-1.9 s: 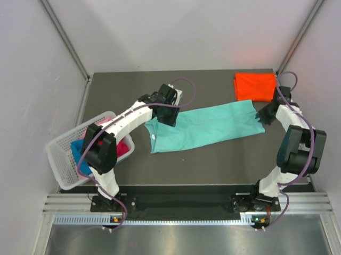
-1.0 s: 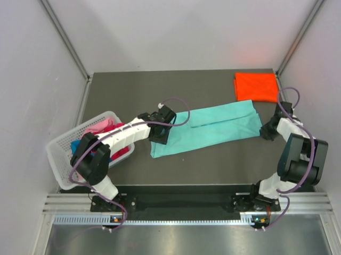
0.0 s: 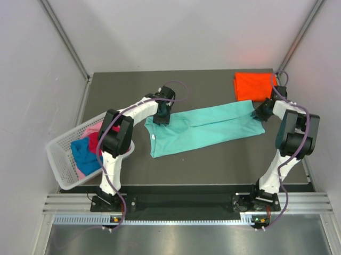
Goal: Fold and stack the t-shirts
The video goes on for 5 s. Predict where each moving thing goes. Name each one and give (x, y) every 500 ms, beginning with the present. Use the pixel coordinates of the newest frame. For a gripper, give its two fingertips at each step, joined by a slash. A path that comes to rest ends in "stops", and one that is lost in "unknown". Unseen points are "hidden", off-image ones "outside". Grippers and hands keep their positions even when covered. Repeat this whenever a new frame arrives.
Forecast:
turquoise t-shirt: (202, 129) (202, 129) (202, 129) (202, 129) (202, 129) (202, 129) (202, 129) (200, 124) (193, 114) (194, 110) (194, 110)
robot's left gripper: (159, 125)/(165, 125) (160, 117)/(166, 118) (152, 119)/(158, 120) (145, 117)/(151, 116) (144, 115)/(149, 115) (146, 120)/(151, 120) (148, 118)/(148, 118) (148, 106)/(148, 106) (151, 85)/(151, 85) (158, 75)/(163, 73) (143, 70)/(150, 68)
robot's right gripper: (252, 116)/(253, 118) (261, 112)/(264, 116) (264, 128)/(267, 133) (263, 129)/(266, 134) (263, 134)/(263, 134) (261, 132)/(264, 135) (262, 124)/(265, 128) (263, 116)/(266, 120) (262, 104)/(265, 108) (256, 106)/(260, 110) (246, 125)/(250, 129)

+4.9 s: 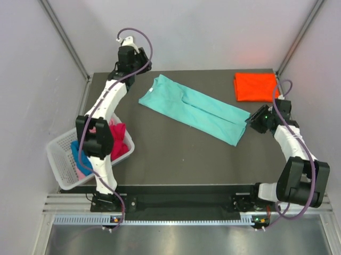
turquoise t-shirt: (194, 110) (194, 110) (194, 110) (195, 111) (194, 113) (193, 117) (192, 117) stops
robot's left gripper: (144, 66)/(151, 64) (143, 97)/(149, 95) (143, 104)/(149, 101) (144, 106)/(149, 103) (147, 105)/(147, 105) (147, 106)/(147, 106) (150, 96)/(150, 96) (150, 91)/(150, 91) (147, 94)/(151, 93) (171, 124)/(176, 123) (189, 145)/(195, 144)
robot's right gripper: (246, 121)/(250, 125) (238, 136)/(242, 141) (236, 139)/(240, 142) (237, 141)/(237, 141) (233, 146)/(233, 146) (221, 160)/(222, 161) (222, 139)/(225, 141) (234, 133)/(235, 133) (236, 140)/(237, 140) (237, 133)/(238, 134) (238, 136)/(239, 136)

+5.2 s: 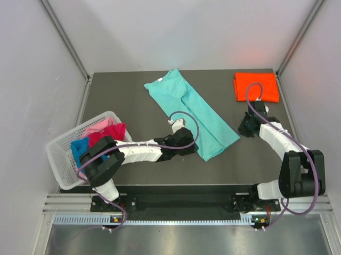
turquoise t-shirt: (192, 115) (192, 115) (192, 119) (189, 126) (186, 132) (186, 133) (185, 132) (183, 127) (182, 124) stops
robot's left gripper: (192, 149)/(198, 148) (200, 157)/(206, 155) (201, 161)/(201, 161) (170, 179)/(174, 179) (162, 128)/(168, 127) (154, 108)/(158, 106) (154, 99)/(157, 98) (159, 87)/(160, 86) (158, 88)/(162, 87) (167, 146)/(173, 147) (158, 165)/(164, 165)
robot's right gripper: (240, 133)/(240, 133) (241, 130)/(242, 131) (242, 131)/(244, 131) (229, 151)/(232, 152) (226, 148)/(229, 149) (224, 140)/(227, 141) (223, 137)/(226, 138) (217, 134)/(221, 135) (212, 139)/(216, 140) (208, 160)/(213, 160) (207, 162)/(212, 163)

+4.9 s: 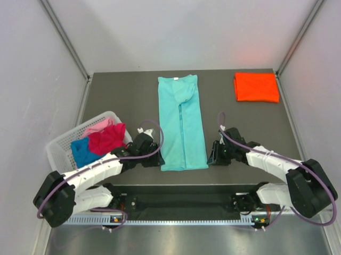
turquoise t-shirt: (182, 124) (182, 124) (182, 124) (183, 126) (184, 126) (182, 117) (182, 113) (181, 110) stops
robot's left gripper: (158, 164)/(164, 163) (159, 169)/(164, 168) (161, 169)/(163, 169) (165, 171)/(165, 171) (168, 166)/(168, 166) (165, 137)/(165, 137) (163, 119)/(163, 119) (163, 111)/(163, 111) (162, 108)/(162, 108) (152, 109)/(158, 107) (158, 134)/(164, 133)
robot's right gripper: (208, 163)/(212, 163) (204, 161)/(208, 162) (205, 163)/(209, 163) (209, 165)/(209, 165) (210, 159)/(210, 159) (200, 137)/(200, 137) (201, 116)/(201, 116) (198, 107)/(198, 107) (198, 104)/(198, 104) (197, 107)/(204, 107) (200, 126)/(206, 126)

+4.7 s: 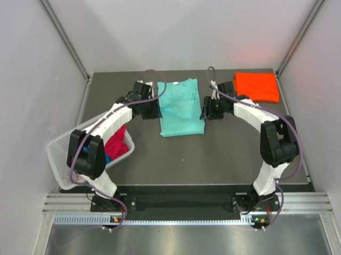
turquoise t-shirt: (181, 108) (181, 108) (182, 113) (184, 118) (186, 123) stops
robot's left gripper: (155, 118)/(162, 117) (159, 135)/(165, 134) (164, 139)/(164, 139) (160, 149)/(164, 149) (164, 131)/(167, 131) (166, 123)/(168, 123) (165, 117)/(167, 117) (169, 130)/(172, 130) (165, 148)/(168, 148) (167, 153)/(169, 153) (165, 146)/(170, 146)
robot's right gripper: (201, 119)/(208, 119) (199, 127)/(205, 127) (205, 136)/(205, 136) (210, 148)/(210, 148) (212, 149)/(216, 149) (212, 144)/(215, 144) (210, 143)/(214, 143) (203, 139)/(205, 140) (203, 141)/(206, 142) (206, 146)/(208, 147) (209, 142)/(213, 143)

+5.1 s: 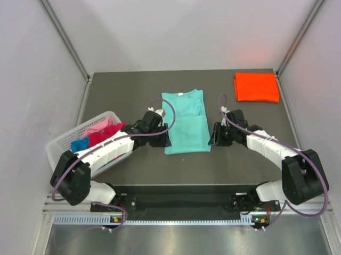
turquoise t-shirt: (186, 123) (186, 123) (186, 123) (187, 126) (190, 130) (191, 132) (191, 133) (192, 133) (193, 130) (193, 126) (191, 122)
robot's left gripper: (165, 145)/(171, 145) (163, 156)/(169, 155) (166, 156)/(168, 155) (167, 156)/(167, 156) (164, 156)/(168, 155) (166, 163)/(171, 163) (173, 163)/(174, 163) (172, 159)/(172, 159) (174, 148)/(174, 148) (174, 126)/(174, 126) (175, 102)/(175, 102)
robot's right gripper: (209, 144)/(214, 144) (209, 149)/(214, 150) (208, 148)/(211, 149) (210, 152)/(210, 152) (213, 155)/(213, 155) (214, 162)/(214, 162) (214, 162)/(214, 162) (217, 163)/(217, 163) (222, 151)/(222, 151) (219, 131)/(219, 131) (213, 108)/(213, 108)

